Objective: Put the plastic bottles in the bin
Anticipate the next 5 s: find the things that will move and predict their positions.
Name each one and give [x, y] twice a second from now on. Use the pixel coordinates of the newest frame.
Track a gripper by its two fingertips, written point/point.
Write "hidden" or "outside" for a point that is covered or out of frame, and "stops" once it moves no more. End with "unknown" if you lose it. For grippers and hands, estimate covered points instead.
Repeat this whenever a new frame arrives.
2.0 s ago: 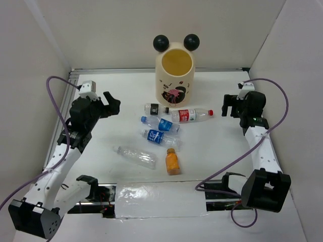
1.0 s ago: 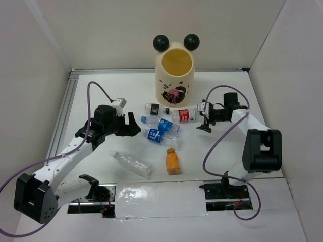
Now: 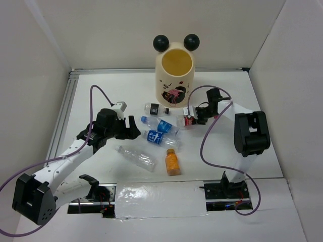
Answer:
red-label bottle: [196, 120] [184, 87] [163, 69] [173, 68] [181, 71] hidden hidden hidden hidden hidden hidden
clear unlabelled bottle: [137, 157] [135, 161] [133, 164] [134, 164] [136, 162] [138, 162] [151, 120] [175, 53] [169, 63] stops
robot's left gripper: [127, 132]/[140, 132] [123, 135]/[136, 131] [122, 141]/[133, 133] [119, 154]/[130, 142] [121, 161]/[133, 148] [133, 154]/[137, 150] [149, 104]/[157, 102] [169, 41]/[180, 41] [165, 45]/[183, 47] [127, 78]/[147, 77] [97, 142]/[113, 134]
robot's right gripper: [193, 124]/[191, 117] [180, 93]/[180, 82] [157, 73]/[155, 63] [167, 78]/[165, 59] [173, 80]/[171, 58] [182, 95]/[184, 77] [197, 118]/[203, 105] [201, 126]/[201, 126] [196, 133]/[200, 122] [170, 137]/[171, 128] [147, 143]/[149, 130]

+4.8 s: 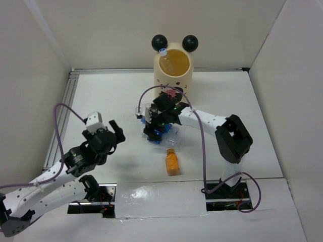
blue-label bottle with white cap: [161, 139] [163, 139] [159, 137] [167, 82] [172, 62] [175, 62] [178, 67] [179, 66] hidden hidden hidden
robot's left gripper: [104, 134]/[121, 128] [98, 145]/[114, 137] [105, 143]/[120, 136] [115, 142]/[129, 135] [132, 145]/[147, 141] [135, 147]/[150, 143] [138, 146]/[154, 144] [140, 145]/[155, 143] [138, 147]/[153, 144] stops
robot's right gripper: [150, 140]/[151, 127] [153, 144]/[156, 131] [155, 153]/[154, 144] [153, 80]/[152, 66] [166, 70]/[164, 55] [168, 71]/[166, 57] [169, 71]/[167, 51] [157, 46]/[157, 46] [156, 64]/[156, 64] [171, 62]/[171, 62] [171, 65]/[171, 65]

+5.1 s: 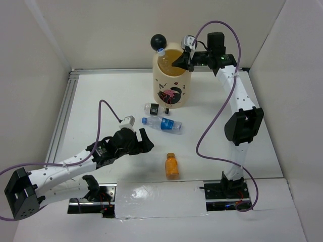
blue-label bottle with blue cap: [163, 124] [163, 124] [163, 124] [163, 124] [163, 124] [163, 124] [163, 124] [164, 133] [163, 111] [172, 61] [170, 56]
orange bottle: [172, 167] [172, 167] [172, 167] [172, 167] [172, 167] [172, 167] [172, 167] [172, 167] [162, 173] [158, 168] [157, 167]
robot's left gripper: [138, 147]/[153, 144] [138, 147]/[152, 144] [137, 147]/[152, 145] [138, 147]/[152, 145] [138, 147]/[153, 144] [138, 135]/[148, 122] [151, 128]/[158, 114] [156, 128]/[160, 123] [155, 115]/[158, 113] [162, 44]/[166, 42] [162, 48]/[175, 46]
robot's right gripper: [171, 65]/[171, 65] [154, 58]/[154, 58] [160, 68]/[160, 68] [170, 70]/[170, 70] [170, 63]/[171, 59] [181, 69]/[181, 69] [201, 96]/[202, 95] [205, 102]/[206, 101] [201, 124]/[206, 111] [200, 133]/[200, 133] [197, 141]/[201, 128]

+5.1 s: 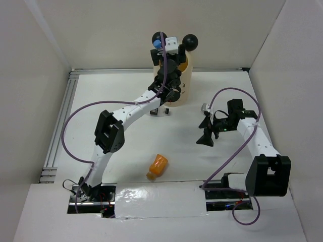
blue-label bottle with blue cap: [169, 58] [175, 63] [178, 64] [178, 64] [178, 64] [179, 64] [180, 63] [180, 63] hidden hidden hidden
orange bottle: [157, 167] [157, 167] [157, 166] [149, 145] [161, 73] [165, 59] [168, 61] [168, 63] [169, 62] stops
robot's left gripper: [158, 49]/[177, 46] [116, 77]/[133, 73] [91, 136]/[108, 126] [99, 139]/[114, 129] [107, 135]/[123, 126] [110, 137]/[126, 128] [119, 136]/[135, 129] [131, 129]/[147, 123] stops
robot's right gripper: [196, 142]/[198, 128] [175, 158]/[165, 142] [164, 175]/[149, 166] [154, 156]/[146, 148] [158, 78]/[159, 66] [163, 65]/[166, 53] [166, 65]/[169, 46] [169, 59]/[169, 59] [167, 70]/[167, 70] [165, 68]/[165, 68] [168, 59]/[168, 59]

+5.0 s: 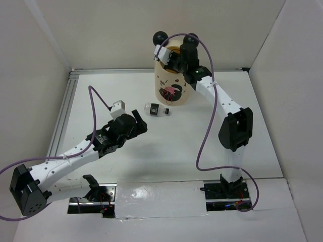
small black-label bottle: [156, 109] [156, 109] [156, 109] [157, 108] [160, 105] [162, 105] [163, 107] [164, 109] [162, 115] [168, 72] [177, 55]
robot's left gripper: [130, 130]/[145, 123] [136, 127]/[150, 118] [147, 123]/[152, 108] [153, 113]/[156, 99] [152, 117]/[156, 102] [154, 115]/[158, 100] [157, 108]/[162, 95] [157, 112]/[162, 101] [152, 124]/[159, 115] [155, 65]/[164, 56] [166, 43]/[181, 42]
robot's right gripper: [168, 59]/[168, 59] [171, 66]/[179, 48] [208, 77]/[208, 77] [215, 86]/[215, 86] [216, 86]/[216, 86] [215, 91]/[215, 91] [214, 95]/[214, 94] [214, 95]/[214, 94] [214, 95]/[214, 95] [213, 99]/[213, 99] [214, 102]/[214, 101]

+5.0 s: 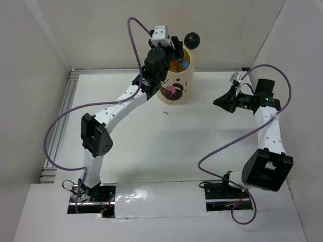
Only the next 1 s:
robot's left gripper: [166, 42]/[180, 41] [163, 52]/[179, 54] [166, 49]/[186, 52]
robot's right gripper: [213, 102]/[214, 102] [214, 103]/[215, 102] [211, 110]/[218, 98]

